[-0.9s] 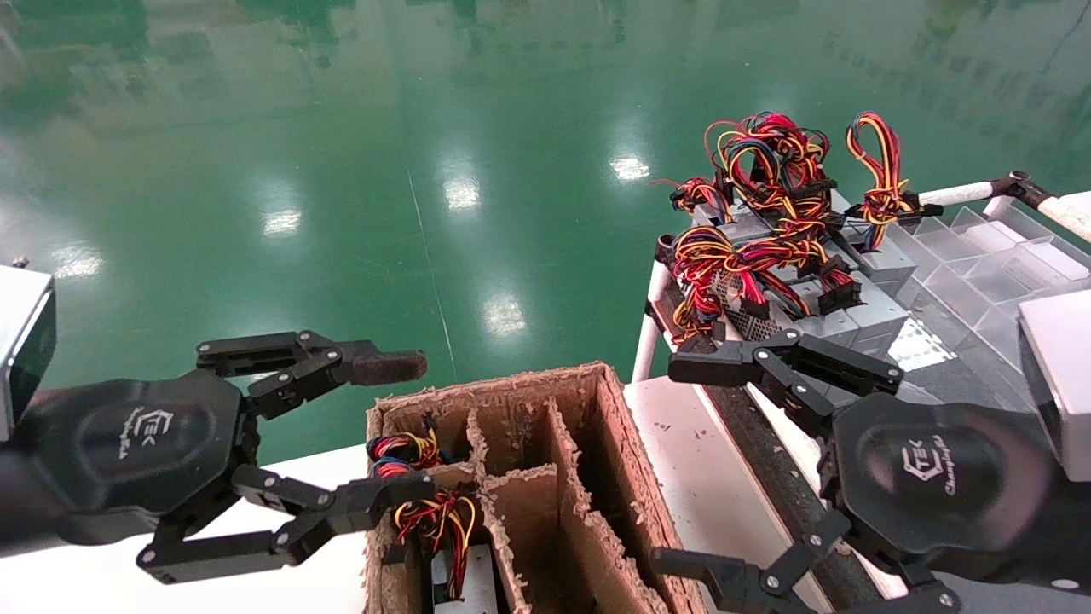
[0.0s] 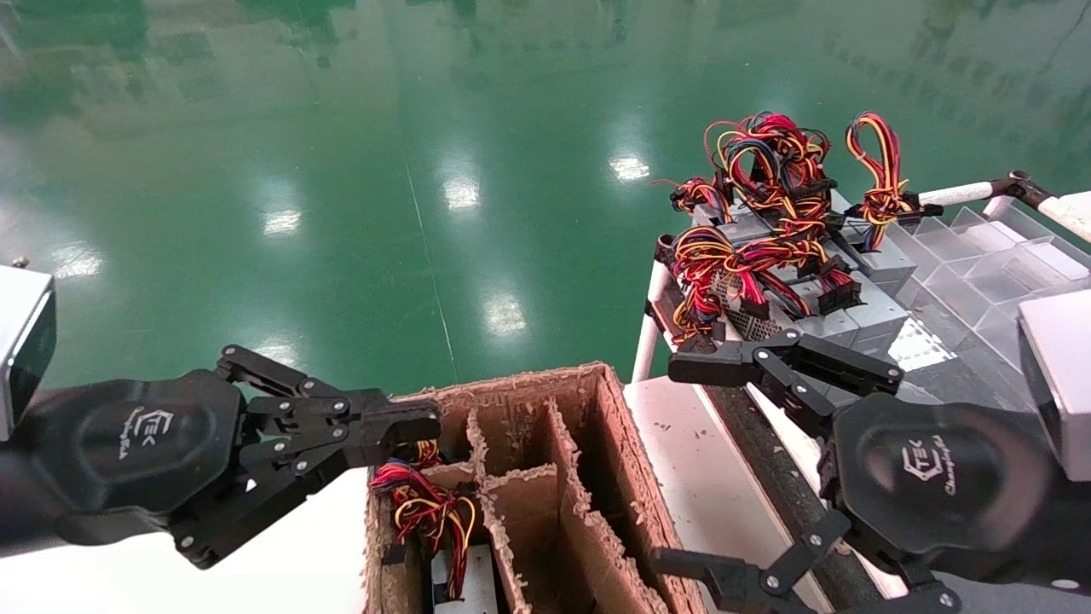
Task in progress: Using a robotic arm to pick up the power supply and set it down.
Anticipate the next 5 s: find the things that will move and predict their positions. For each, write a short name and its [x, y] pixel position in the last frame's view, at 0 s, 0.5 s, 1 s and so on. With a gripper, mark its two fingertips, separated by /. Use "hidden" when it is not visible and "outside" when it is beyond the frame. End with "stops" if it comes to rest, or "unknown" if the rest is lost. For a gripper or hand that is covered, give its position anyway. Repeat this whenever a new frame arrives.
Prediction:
gray power supply with colored cables: [455, 571] [455, 571] [455, 571] [455, 571] [455, 571] [455, 571] [455, 570] [454, 555] [485, 469] [619, 339] [817, 323]
robot's left gripper: [421, 368]/[421, 347] [421, 361]/[421, 353] [421, 370]/[420, 344] [413, 400]/[411, 318] [396, 435]/[395, 295] [386, 448]/[386, 287] stops
robot's right gripper: [653, 556]/[661, 413] [599, 540]/[617, 426] [524, 581]/[548, 475] [430, 593]/[464, 503] [379, 556]/[418, 478] [368, 551]/[403, 485] [371, 539]/[392, 502] [385, 507]/[391, 495] [436, 370]/[441, 363] [629, 175]/[633, 168] [858, 180]/[863, 174]

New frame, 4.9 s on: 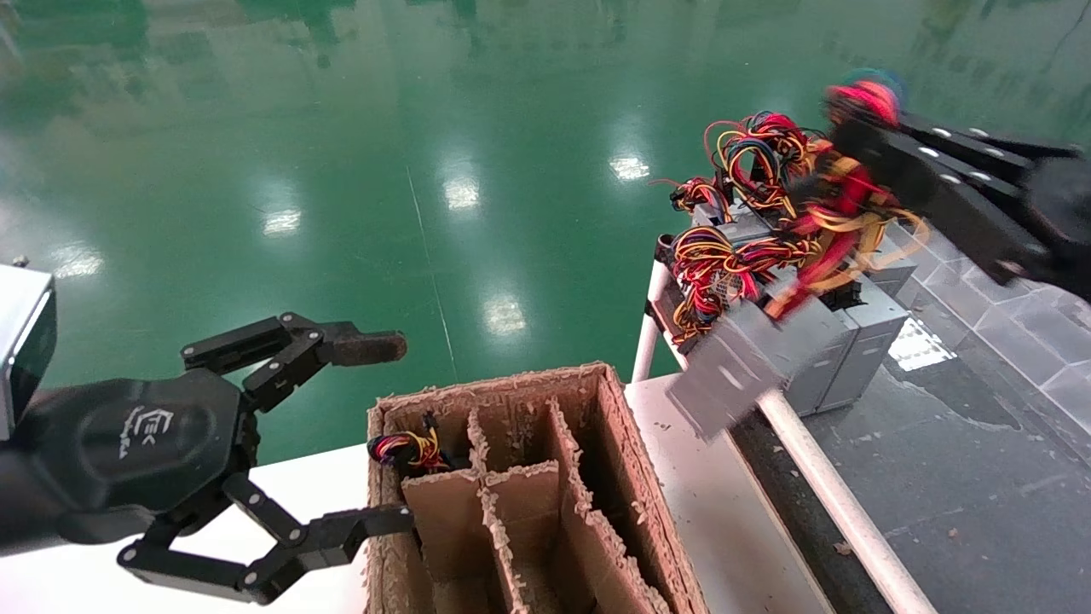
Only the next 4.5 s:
gray power supply with colored cables: [784, 314] [949, 358] [975, 345] [945, 334] [927, 331] [902, 298] [902, 304] [898, 311] [890, 316] [890, 316]
robot's right gripper: [813, 172]/[818, 166] [993, 200]/[1000, 196] [1017, 209]/[1024, 206] [968, 195]/[974, 191] [957, 178]/[963, 175] [913, 178]/[919, 175] [885, 198]/[891, 195] [903, 216]/[922, 206] [927, 176]/[969, 154] [897, 177]/[950, 137]

